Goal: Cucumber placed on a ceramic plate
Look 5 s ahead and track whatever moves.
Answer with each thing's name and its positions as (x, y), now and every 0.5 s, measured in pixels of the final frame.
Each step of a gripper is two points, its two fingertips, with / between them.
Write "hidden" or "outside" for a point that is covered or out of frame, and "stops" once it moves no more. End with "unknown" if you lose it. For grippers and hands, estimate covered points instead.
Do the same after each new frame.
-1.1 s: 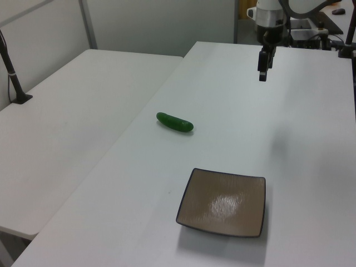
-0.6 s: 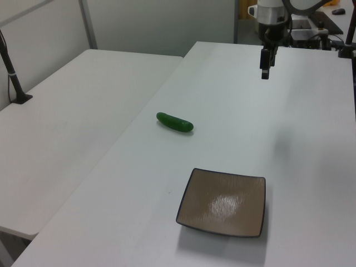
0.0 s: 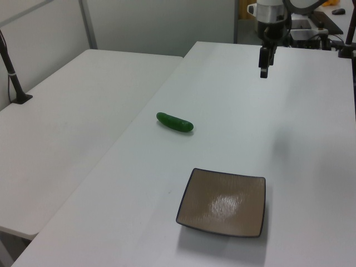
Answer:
green cucumber: (175, 122) (175, 122) (175, 122) (175, 122) (175, 122) (178, 120) (176, 108) (180, 118) (205, 153) (215, 179) (216, 199)
gripper: (270, 66)/(264, 78) (237, 72)/(228, 82) (205, 89)/(189, 96) (193, 107)/(176, 116) (190, 118)/(173, 127) (186, 122)/(177, 128) (183, 111)/(174, 116) (188, 120)/(180, 126) (211, 152)/(206, 161) (224, 164)/(217, 182) (233, 154)/(224, 177)

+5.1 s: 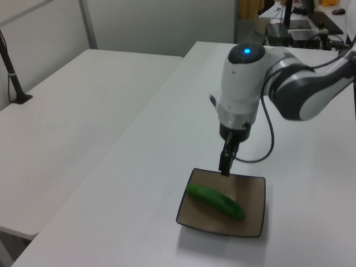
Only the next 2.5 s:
green cucumber: (216, 201) (223, 194) (217, 200) (221, 196) (216, 202) (216, 202)
gripper: (235, 151)/(226, 174) (241, 116)/(234, 137) (251, 84)/(245, 101) (264, 60)/(257, 71) (270, 53)/(262, 63) (270, 55)/(262, 66)

